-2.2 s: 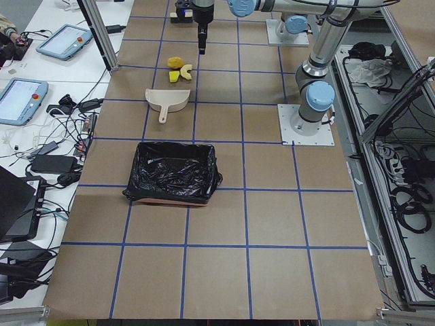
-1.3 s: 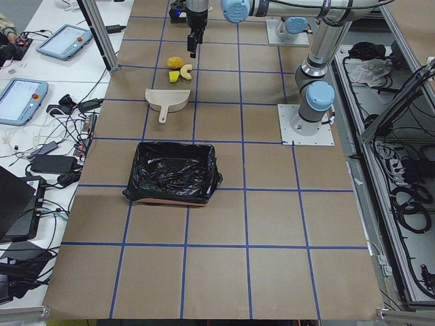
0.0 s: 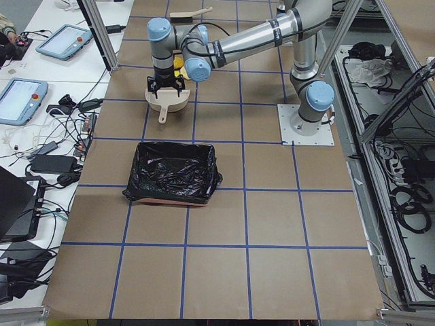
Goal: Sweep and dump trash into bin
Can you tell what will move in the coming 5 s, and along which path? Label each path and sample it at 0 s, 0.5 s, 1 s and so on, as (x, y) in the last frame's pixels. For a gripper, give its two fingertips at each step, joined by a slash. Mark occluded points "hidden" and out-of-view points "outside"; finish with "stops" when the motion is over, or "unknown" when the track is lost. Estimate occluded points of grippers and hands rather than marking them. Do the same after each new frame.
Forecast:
hand brush with black bristles: (186, 16) (186, 16) (186, 16) (186, 16) (186, 16) (186, 16) (185, 15) (185, 14) (183, 21) (182, 28) (181, 35)
robot's left gripper: (159, 97)/(178, 96) (153, 108)/(172, 109) (150, 113)/(168, 115) (152, 115)/(170, 116) (155, 116)/(170, 117) (157, 116)/(168, 117) (160, 116)/(166, 116) (162, 115)/(168, 116) stops
robot's right gripper: outside (204, 8)/(203, 1) (204, 14)/(204, 8) (206, 18)/(205, 12) (206, 17)/(205, 13) (205, 17)/(205, 13) (205, 16)/(205, 14) (204, 14)/(204, 12) (201, 18)/(202, 16) (200, 29)/(201, 26) (200, 39)/(201, 37)

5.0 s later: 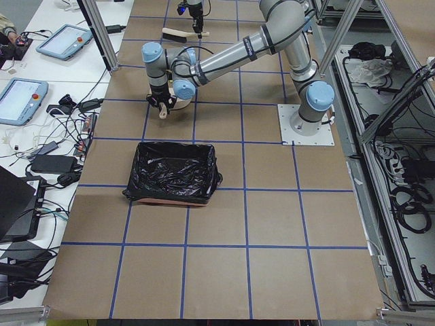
hand brush with black bristles: (181, 35) (186, 45) (188, 54) hidden hidden hidden hidden (191, 85) hidden hidden hidden
robot's right gripper: (200, 40)/(201, 37) (205, 49)/(206, 47) (211, 58)/(212, 56) (215, 64)/(216, 61) (212, 69)/(213, 67) (208, 76)/(209, 74) (208, 83)/(210, 81) (209, 89)/(210, 87) (209, 89)/(211, 87) (208, 75)/(210, 73) (204, 61)/(205, 58)

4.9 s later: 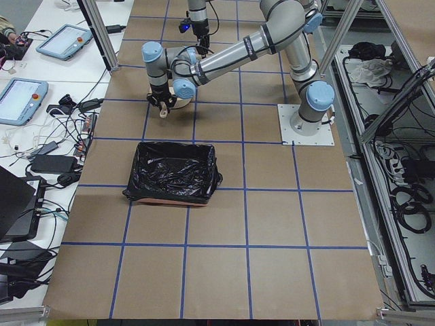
robot's right gripper: (205, 62)/(206, 60) (200, 62)/(201, 60) (194, 65)/(195, 62) (191, 68)/(192, 65) (193, 74)/(194, 71) (196, 81)/(197, 78) (197, 86)/(198, 83) (196, 84)/(197, 82) (195, 81)/(196, 78) (194, 61)/(195, 58) (190, 37)/(191, 34)

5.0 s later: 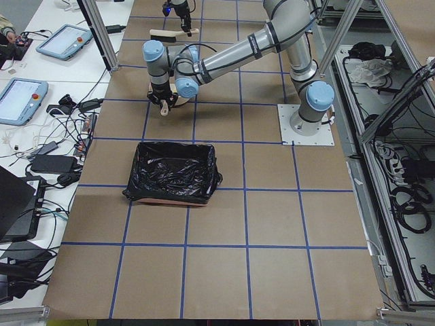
beige dustpan: (170, 94) (173, 97) (175, 100) (179, 108) (185, 133) (189, 148) (193, 164) (196, 171) stops
hand brush with black bristles: (169, 35) (173, 27) (178, 19) (181, 13) (182, 12) (182, 13) stops
yellow-orange potato-like lump: hidden hidden hidden (160, 101) (165, 125) (169, 140) (172, 156) hidden hidden hidden hidden
yellow sponge piece: hidden hidden hidden hidden (175, 135) hidden hidden hidden hidden (188, 169) (186, 168)
pale curved bread piece: hidden hidden hidden (186, 98) hidden hidden (204, 164) (204, 165) (203, 164) (202, 162) (200, 162)
robot's left gripper: (163, 109)/(170, 110) (165, 109)/(172, 109) (169, 115)/(176, 114) (177, 134)/(186, 133) (188, 163)/(196, 162) (192, 185)/(202, 184) (190, 197)/(200, 196) (187, 196)/(196, 196) (180, 190)/(189, 190) (176, 190)/(185, 191) (172, 186)/(181, 187)
robot's right gripper: (190, 37)/(191, 34) (195, 21)/(195, 18) (198, 17)/(199, 14) (199, 13)/(200, 11) (201, 13)/(201, 11) (201, 14)/(201, 12) (201, 15)/(202, 12) (202, 15)/(202, 13) (202, 16)/(202, 13) (201, 16)/(202, 10) (198, 5)/outside

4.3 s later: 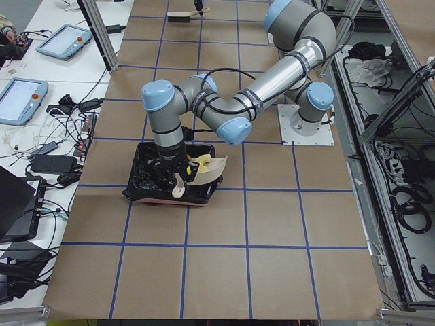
beige dustpan: (197, 172) (196, 172) (195, 172) (194, 171) (194, 170) (193, 168) (189, 153) (183, 133) (178, 113) (174, 103) (171, 97)
yellow-orange potato-like lump: hidden hidden hidden (182, 156) (183, 154) hidden hidden hidden (179, 168) stops
robot's left gripper: (178, 189)/(187, 189) (173, 188)/(182, 189) (169, 182)/(178, 183) (164, 177)/(173, 178) (166, 173)/(175, 174) (165, 170)/(174, 171) (163, 162)/(172, 164) (156, 148)/(164, 151) (154, 126)/(162, 129) (156, 115)/(164, 117) (159, 108)/(166, 109)
robot's right gripper: (201, 17)/(202, 12) (199, 13)/(200, 5) outside outside outside outside (202, 2)/outside (205, 1)/outside stops

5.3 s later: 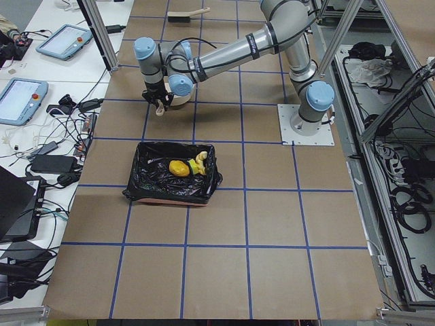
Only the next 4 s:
robot's left gripper: (160, 109)/(166, 110) (159, 112)/(165, 113) (158, 114)/(165, 114) (157, 114)/(166, 115) (154, 106)/(167, 107) (161, 78)/(175, 77) (178, 59)/(190, 54) (197, 50)/(203, 40) (206, 51)/(208, 40)

